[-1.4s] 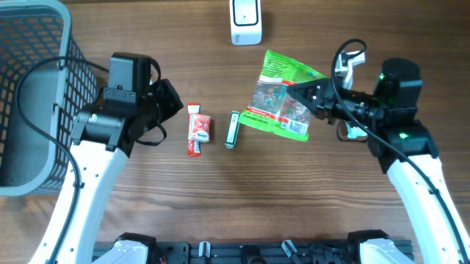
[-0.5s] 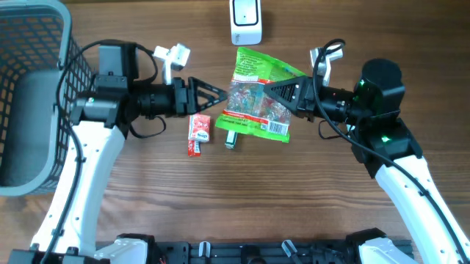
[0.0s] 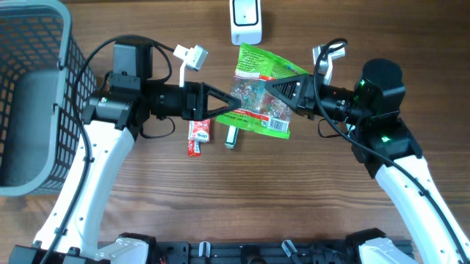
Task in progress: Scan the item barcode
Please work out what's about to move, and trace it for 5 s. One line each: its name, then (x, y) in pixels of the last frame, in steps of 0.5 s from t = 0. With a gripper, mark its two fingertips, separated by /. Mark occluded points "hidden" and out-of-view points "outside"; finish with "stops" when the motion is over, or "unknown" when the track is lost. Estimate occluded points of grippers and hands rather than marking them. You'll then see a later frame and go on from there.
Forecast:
green snack bag: (263, 92) (263, 92) (264, 92) (264, 94) (259, 100) (256, 98) (252, 111) (249, 125) (251, 121) (260, 113) (275, 119)
robot's left gripper: (235, 104)/(240, 105) (238, 105)/(248, 107) (239, 105)/(249, 107) (251, 112)/(251, 112) (246, 115)/(246, 115) (241, 113)/(241, 113) (240, 118)/(240, 118) (240, 125)/(240, 125) (245, 114)/(245, 114) (258, 112)/(258, 112) (271, 122)/(271, 122)
robot's right gripper: (265, 87)/(266, 87) (263, 85)/(264, 86) (263, 85)/(264, 86) (263, 88)/(264, 89) (263, 97)/(263, 97) (263, 97)/(263, 97) (261, 89)/(265, 87) (262, 78)/(268, 78) (290, 90)/(303, 103) (279, 103)/(283, 119) (270, 100)/(274, 120)

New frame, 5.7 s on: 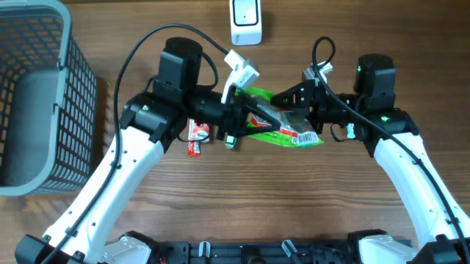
green snack bag: (280, 119) (276, 116) (270, 113) (273, 108) (274, 88) (280, 68) (282, 63) (286, 78) (281, 106) (281, 120) (284, 122)
robot's left gripper: (278, 125)/(278, 125) (276, 134)/(276, 134) (262, 131)/(262, 132) (236, 116)/(249, 121) (228, 111)/(256, 123) (255, 95)/(272, 114) (244, 89)/(261, 104) (235, 96)/(258, 107) (226, 98)/(253, 107) (225, 98)/(252, 106) (261, 112)/(261, 112)
robot's right gripper: (270, 103)/(272, 118) (267, 97)/(267, 97) (267, 92)/(267, 92) (271, 95)/(272, 94) (280, 67)/(280, 67) (288, 44)/(288, 44) (288, 44)/(288, 44) (291, 57)/(292, 59) (289, 90)/(290, 92) (285, 96)/(308, 116) (313, 92)/(327, 97)

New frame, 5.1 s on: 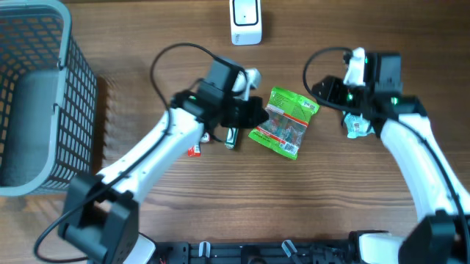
green snack bag: (284, 122) (284, 122) (284, 122) (286, 123) (289, 123) (293, 123) (288, 128) (289, 125) (294, 103) (289, 65) (257, 18)
robot's left gripper: (267, 117)/(267, 117) (274, 135)/(274, 135) (264, 122)/(264, 122) (264, 117)/(264, 117) (258, 124)/(258, 124) (263, 124)/(263, 124) (263, 124)/(263, 124) (262, 122)/(262, 122) (219, 79)/(220, 78) (131, 79)/(157, 66) (119, 81)/(151, 64)
robot's right gripper: (313, 86)/(327, 90) (308, 89)/(313, 90) (310, 123)/(313, 123) (303, 111)/(329, 114) (300, 108)/(324, 107) (291, 117)/(310, 115) (292, 127)/(302, 128) (299, 126)/(300, 126) (302, 109)/(302, 109) (291, 59)/(292, 59) (252, 16)/(254, 15)

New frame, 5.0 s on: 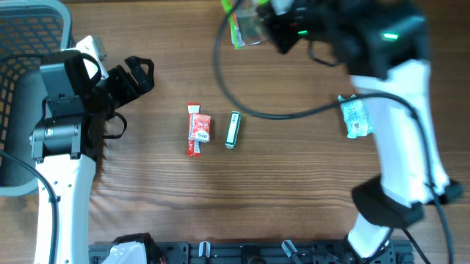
green snack bag: (257, 18) (250, 13) (244, 7) (239, 2) hidden hidden hidden (325, 71) (344, 98) stops
robot's right gripper: (252, 16)/(254, 15) outside outside (235, 3)/(236, 2) outside (231, 2)/(231, 1) outside (324, 59)/(325, 59) (349, 97)/(380, 95) (294, 61)/(329, 62) (234, 101)/(255, 101)

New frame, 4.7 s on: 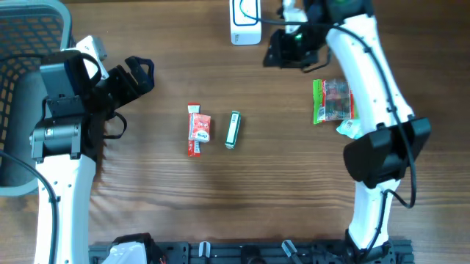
small green and white box: (233, 130) (233, 130) (239, 128) (248, 124) (251, 121) (251, 120) (252, 120) (253, 120) (253, 119) (253, 119) (246, 120)
robot's right gripper: (262, 66)/(276, 67) (224, 121)/(244, 121) (226, 130)/(240, 131) (244, 122)/(253, 119) (244, 117)/(264, 108) (242, 116)/(261, 108) (247, 124)/(261, 117) (251, 128)/(262, 123) (249, 118)/(258, 113) (263, 98)/(263, 98) (249, 116)/(249, 116)

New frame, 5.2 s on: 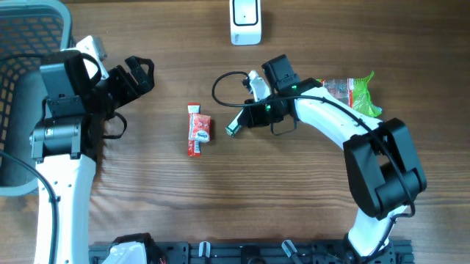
small green and white box: (241, 121) (246, 124) (252, 128) (286, 121) (286, 121) hidden hidden hidden (264, 75) (255, 42) (246, 8)
robot's right gripper: (240, 122)/(240, 122) (223, 115)/(224, 115) (246, 119)/(246, 119) (284, 112)/(297, 110) (274, 119)/(293, 119) (275, 126)/(292, 126) (278, 130)/(289, 130) (278, 128)/(285, 127) (261, 84)/(268, 83) (216, 25)/(222, 25) (234, 10)/(236, 11)

